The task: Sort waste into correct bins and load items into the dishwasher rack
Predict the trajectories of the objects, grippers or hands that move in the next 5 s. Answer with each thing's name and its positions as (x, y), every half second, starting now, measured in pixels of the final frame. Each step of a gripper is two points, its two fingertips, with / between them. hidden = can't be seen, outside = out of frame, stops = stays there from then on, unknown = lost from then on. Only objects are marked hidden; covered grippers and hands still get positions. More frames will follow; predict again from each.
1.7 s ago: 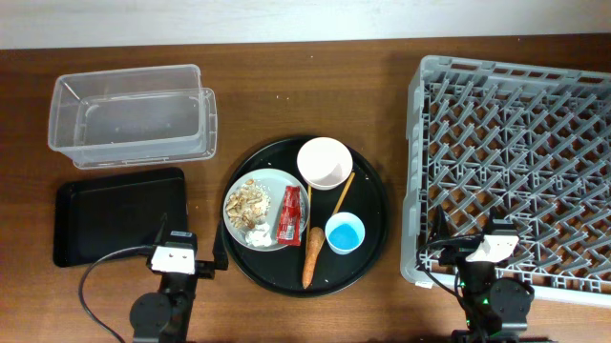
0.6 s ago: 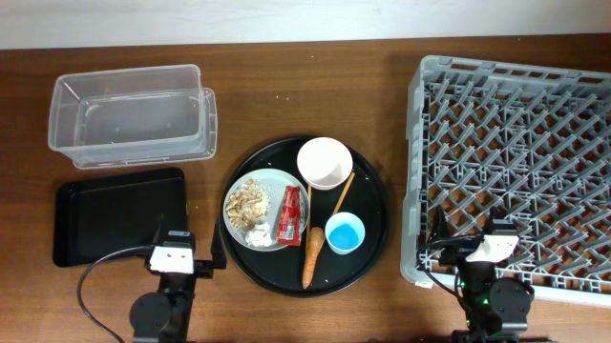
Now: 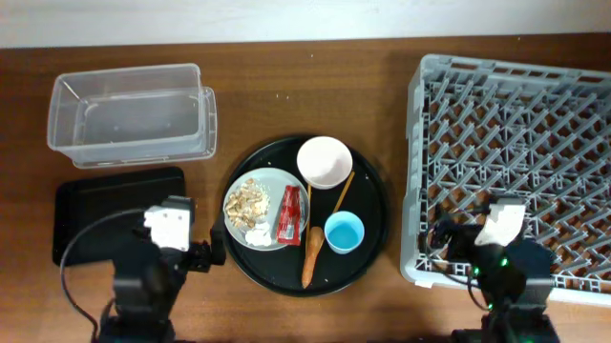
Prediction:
crumpled white napkin: (259, 235) (259, 235) hidden hidden hidden hidden (158, 119) (158, 119) hidden (158, 119) hidden
red wrapper: (289, 215) (289, 215) (289, 215) (289, 215) (289, 215) (289, 215) (289, 215) (289, 216) (216, 151) (179, 118) hidden
blue cup: (345, 232) (345, 232) (345, 232) (345, 232) (345, 232) (345, 232) (345, 232) (345, 232) (345, 232) (345, 232) (335, 202)
robot's left gripper: (169, 210)/(221, 216) (204, 209)/(248, 211) (230, 230)/(270, 236) (254, 234)/(268, 237) (185, 107)/(189, 107) (214, 163)/(246, 161) (270, 216)/(302, 225) (291, 223)/(292, 223) (163, 95)/(163, 95) (225, 156)/(253, 157) (329, 229)/(336, 233)
robot's right gripper: (439, 205)/(489, 206) (438, 210)/(488, 213) (437, 211)/(487, 215) stops

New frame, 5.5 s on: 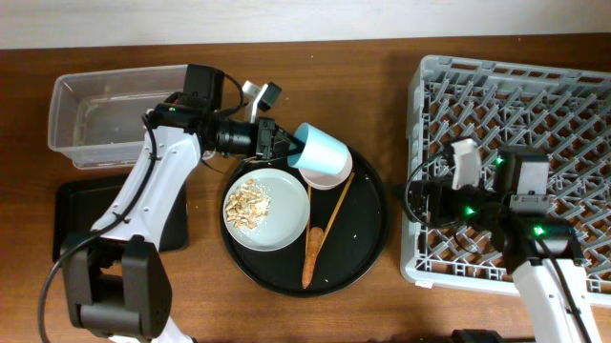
blue cup: (318, 151) (366, 167) (416, 165) (467, 164) (530, 192) (577, 235) (574, 237) (576, 237) (576, 237) (576, 237) hidden
robot's left gripper: (304, 146)/(304, 146) (353, 159)/(353, 159) (359, 164)/(359, 164) (269, 161)/(289, 154) (165, 185)/(191, 173) stops
robot's right gripper: (393, 188)/(428, 181) (365, 199)/(373, 167) (364, 188)/(370, 161) (379, 182)/(396, 172) (552, 191)/(578, 210) (566, 214)/(598, 257) (564, 208)/(567, 212) (374, 157)/(411, 152) (344, 166)/(362, 167) (350, 169)/(350, 169) (563, 98)/(563, 99)

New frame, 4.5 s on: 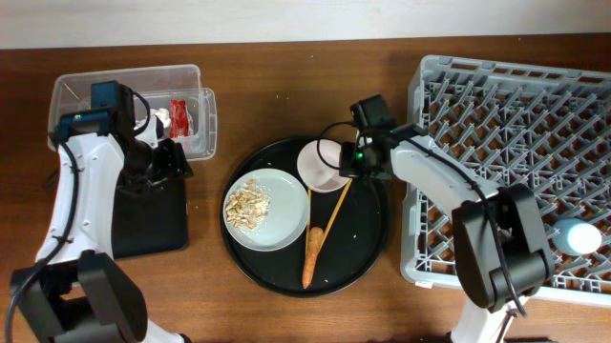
pale pink bowl: (325, 166) hidden (596, 131) hidden hidden (554, 147) stops
wooden chopstick: (333, 215) (333, 215) (333, 215) (333, 215) (333, 215) (333, 215) (334, 219) (362, 221) (434, 204) (429, 204) (429, 204)
robot's right gripper: (350, 168)/(351, 168) (580, 102)/(580, 102) (605, 138)/(605, 138) (547, 152)/(563, 154) (468, 136)/(505, 146) (330, 201)/(362, 205) (330, 210)/(347, 213) (356, 182)/(356, 182) (430, 178)/(434, 178) (380, 165)/(403, 163) (313, 202)/(334, 201)

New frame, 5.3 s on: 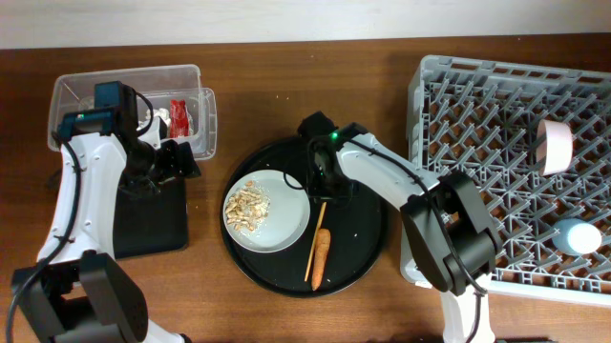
wooden chopstick: (317, 232) (338, 226) (440, 203) (430, 200) stops
light grey plate: (266, 212) (266, 215) (266, 215) (266, 215) (266, 215) (266, 215) (264, 213) (254, 207) (223, 194) (171, 191) (148, 188)
beige food scraps: (247, 208) (247, 213) (247, 213) (247, 213) (247, 213) hidden hidden (236, 203) (213, 189) hidden hidden
orange carrot: (320, 258) (336, 259) (336, 259) (336, 259) (336, 259) (336, 259) (332, 260) (322, 261) (317, 259) stops
robot's left gripper: (162, 190)/(199, 174) (162, 190)/(199, 174) (166, 189)/(203, 173) (201, 182)/(239, 174) (295, 192)/(332, 204) (298, 218)/(319, 222) (304, 222)/(315, 224) (297, 214)/(297, 214) (268, 197)/(268, 197) (216, 181)/(216, 181) (180, 170)/(180, 170)
robot's right gripper: (322, 200)/(331, 200) (328, 188)/(328, 189) (440, 163)/(440, 163) (436, 152)/(470, 154) (437, 202)/(469, 208) stops

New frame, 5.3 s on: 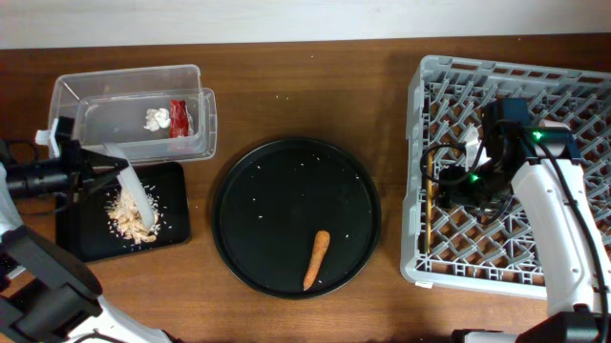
light grey plate: (132, 186) (142, 178) (203, 171) (290, 177) (295, 185) (306, 177) (359, 136) (413, 96) hidden hidden hidden
robot's left gripper: (129, 163)/(129, 163) (130, 156)/(130, 156) (211, 147)/(211, 147) (328, 186)/(328, 186) (297, 176)/(316, 181) (172, 163)/(212, 152) (172, 163)/(212, 152) (172, 163)/(212, 152) (172, 163)/(212, 152) (172, 161)/(212, 150) (173, 163)/(218, 152)
robot's right gripper: (437, 202)/(469, 207) (438, 203)/(470, 207) (438, 202)/(470, 207) (438, 203)/(471, 207) (436, 201)/(468, 206) (328, 171)/(359, 167) (334, 189)/(334, 189) (418, 112)/(418, 112) (568, 109)/(568, 109) (512, 120)/(516, 120) (474, 137)/(502, 142)

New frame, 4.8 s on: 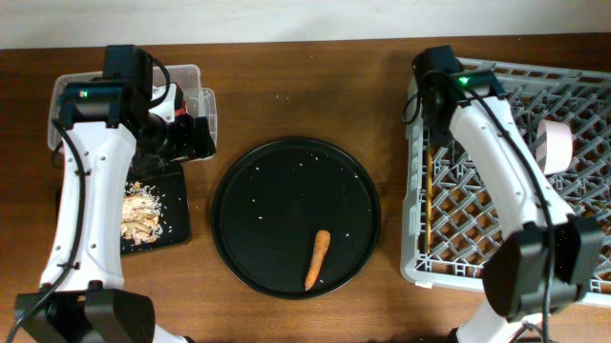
orange carrot: (317, 259) (317, 259) (317, 259) (309, 258) (290, 254) (234, 237) (178, 219) (148, 207) (161, 202) (170, 197) hidden
robot's left gripper: (170, 161)/(213, 150) (228, 179)/(273, 180) (297, 224)/(335, 242) (301, 244)/(326, 256) (291, 239)/(301, 244) (233, 185)/(244, 186) (116, 185)/(125, 178) (134, 210)/(147, 201) (137, 167)/(171, 150) (172, 186)/(221, 187) (149, 223)/(205, 222)
robot's right gripper: (469, 137)/(479, 136) (468, 172)/(512, 184) (464, 173)/(510, 186) (464, 173)/(510, 186) (464, 174)/(510, 186) (464, 175)/(510, 187) (464, 175)/(510, 187) (464, 175)/(510, 187) (427, 151)/(475, 158) (398, 176)/(443, 175) (429, 223)/(482, 213)

